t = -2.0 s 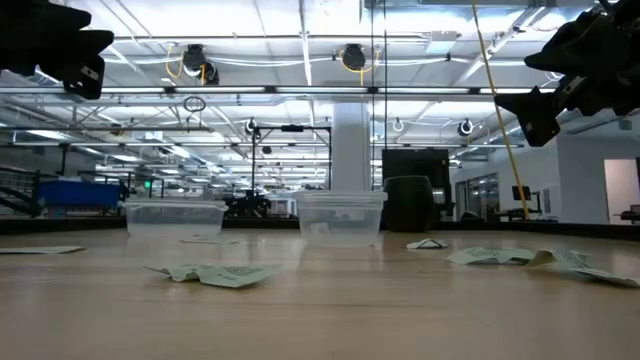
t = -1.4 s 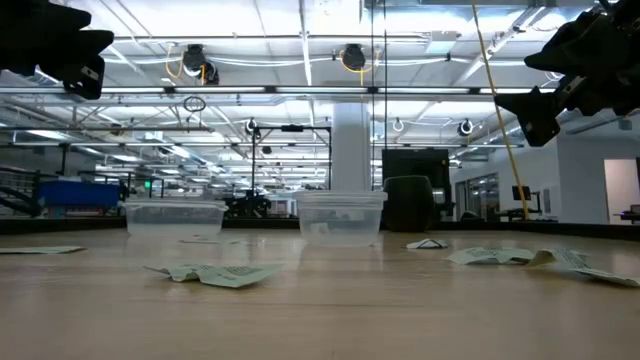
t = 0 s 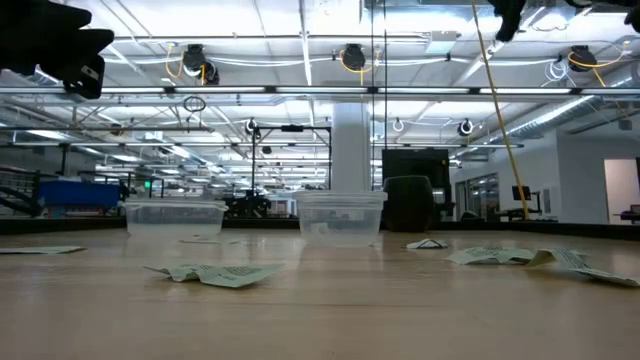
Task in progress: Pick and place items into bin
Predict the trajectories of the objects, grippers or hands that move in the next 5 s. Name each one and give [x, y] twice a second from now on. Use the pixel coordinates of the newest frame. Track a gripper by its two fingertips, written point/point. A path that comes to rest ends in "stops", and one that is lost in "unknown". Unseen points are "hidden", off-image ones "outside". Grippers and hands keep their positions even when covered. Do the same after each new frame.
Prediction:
small folded banknote: [427, 244] [427, 244] [427, 244] [427, 244] [427, 244] [426, 244] [423, 242] [419, 233] [410, 205] [378, 148] [346, 183]
robot's left gripper: [109, 33]/[87, 15] [110, 32]/[88, 16] [117, 37]/[98, 25] [123, 44]/[107, 32] stops
robot's right gripper: outside outside [444, 49]/[455, 88] [422, 145]/[433, 165] [427, 201]/[435, 209] [429, 217]/[433, 218] [426, 250]/[431, 243] [429, 238]/[433, 236] [423, 205]/[425, 207] [362, 117]/[365, 124] [352, 150]/[361, 163]

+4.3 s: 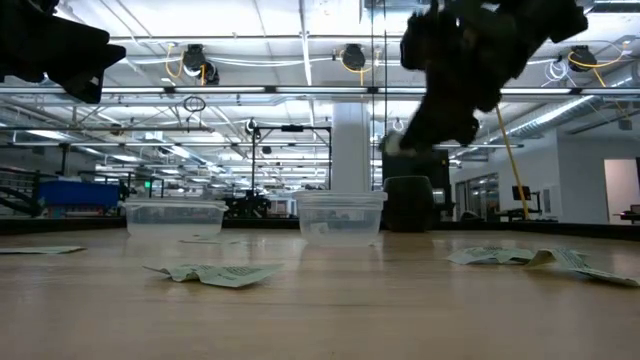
small folded banknote: [397, 146] [350, 150] [339, 233] stops
flat green banknote: [211, 240] [211, 240] [211, 240] [211, 240] [211, 240] [211, 240] [211, 240] [211, 240] [211, 240] [220, 239] [220, 214]
robot's left gripper: [123, 50]/[106, 36] [123, 50]/[106, 35] [123, 44]/[107, 28] outside outside [196, 7]/outside [225, 78]/[238, 51] [211, 162]/[221, 146] [212, 216]/[222, 209] [214, 249]/[224, 247] [223, 245]/[228, 243]
robot's right gripper: [398, 139]/[400, 145] [356, 149]/[362, 158] [357, 107]/[364, 131] [367, 67]/[375, 95] [373, 77]/[382, 102] [385, 94]/[397, 118] [390, 69]/[401, 95] [398, 80]/[409, 104] [410, 103]/[423, 125] stops

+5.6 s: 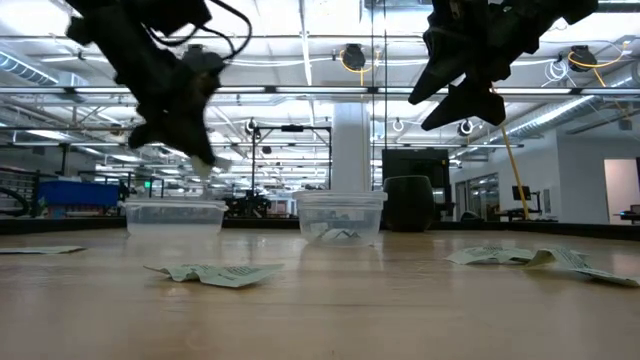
flat green banknote: [209, 165] [191, 194] [174, 222] [170, 228] stops
crumpled green banknote: [491, 256] [491, 256] [491, 256] [491, 256] [491, 256] [486, 253] [445, 249] [385, 247] [348, 245] stops
robot's left gripper: [213, 163]/[214, 162] [149, 155]/[158, 152] [181, 144]/[197, 132] [202, 129]/[218, 113] stops
robot's right gripper: [411, 101]/[424, 124] [409, 103]/[422, 124] [433, 106]/[437, 130] [516, 159]/[485, 185] [504, 255]/[470, 252] [496, 263]/[474, 258] [459, 217]/[452, 218] [363, 116]/[363, 122] [386, 101]/[380, 113] [380, 199]/[366, 208] [357, 217]/[352, 221]

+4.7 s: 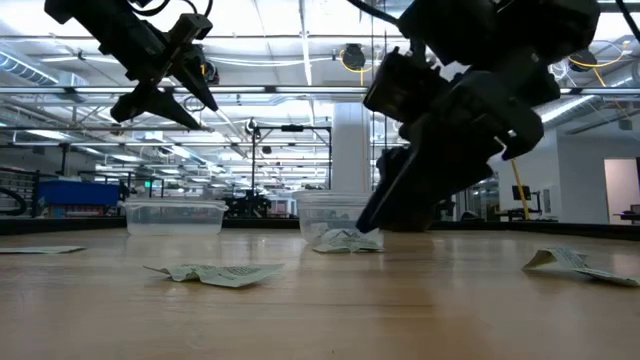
crumpled green banknote: [348, 245] [348, 245] [348, 245] [345, 240] [341, 183] [339, 164] [337, 220] stops
robot's left gripper: [202, 127]/[219, 109] [203, 127]/[219, 109] [203, 127]/[219, 109] [203, 127]/[219, 109] [202, 127]/[219, 109] [203, 127]/[219, 109] [196, 120]/[212, 95] [100, 89]/[108, 54] [17, 199]/[17, 187] [28, 257]/[22, 255] [43, 210]/[43, 200]
robot's right gripper: [377, 221]/[365, 226] [355, 219]/[351, 222] [373, 248]/[367, 246] [371, 248]/[369, 247] [348, 158]/[347, 158] [349, 165]/[350, 166] [341, 153]/[347, 165] [335, 127]/[343, 144] [335, 127]/[343, 144] stops

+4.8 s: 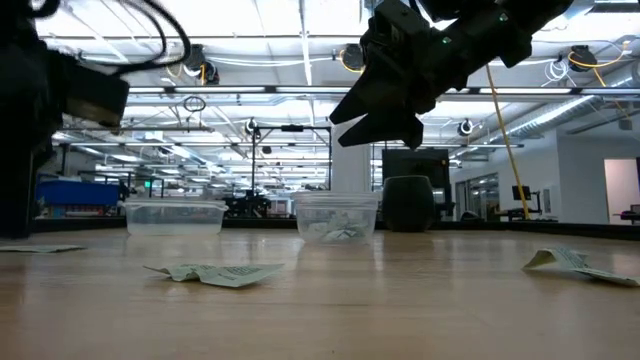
flat green banknote: [40, 249] [46, 249] [53, 248] [66, 246] [70, 246] [89, 217] [148, 154] [168, 146] [158, 214] [156, 229] [156, 229]
robot's left gripper: [23, 240]/[19, 237] [38, 230]/[36, 226] [44, 257]/[45, 253] [64, 259]/[63, 259] [65, 255]/[64, 254] [81, 237]/[81, 237] [167, 145]/[167, 145] [161, 155]/[161, 155] [174, 168]/[184, 164] [236, 104]/[246, 83] [238, 99]/[248, 77]
robot's right gripper: [335, 122]/[344, 142] [335, 122]/[343, 141] [335, 123]/[342, 140] [335, 123]/[342, 140] [335, 123]/[342, 140] [335, 123]/[342, 140] [335, 123]/[342, 140] [334, 124]/[342, 140] [335, 122]/[342, 139] [537, 33]/[499, 82] [582, 178]/[523, 206]

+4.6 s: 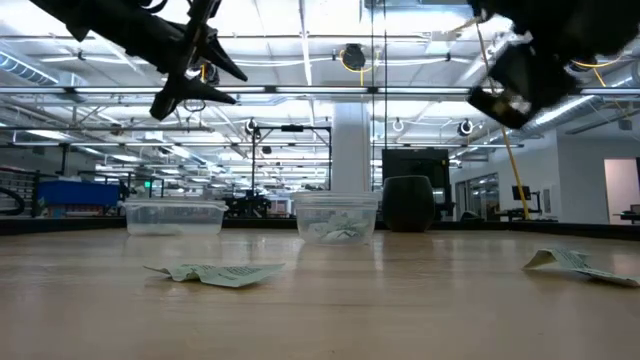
bent green banknote: [578, 267] [578, 267] [578, 267] [562, 255] [484, 197] [406, 138] [355, 125] [344, 178] [338, 217] [338, 223] [338, 223]
robot's left gripper: [238, 99]/[249, 78] [238, 99]/[248, 77] [237, 97]/[248, 75] [237, 97]/[248, 75] [238, 97]/[248, 75] [237, 97]/[248, 75] [238, 96]/[248, 74] [238, 96]/[248, 74] [246, 82]/[255, 60] [298, 126]/[310, 110] [309, 180]/[324, 170]
robot's right gripper: [573, 55]/[527, 105] [605, 188]/[534, 217] [570, 235]/[508, 244] [580, 270]/[529, 267] [545, 265]/[533, 265] [436, 166]/[436, 166] [350, 120]/[350, 121] [338, 145]/[339, 146] [335, 128]/[339, 139] [355, 7]/[359, 31] outside/[366, 17]

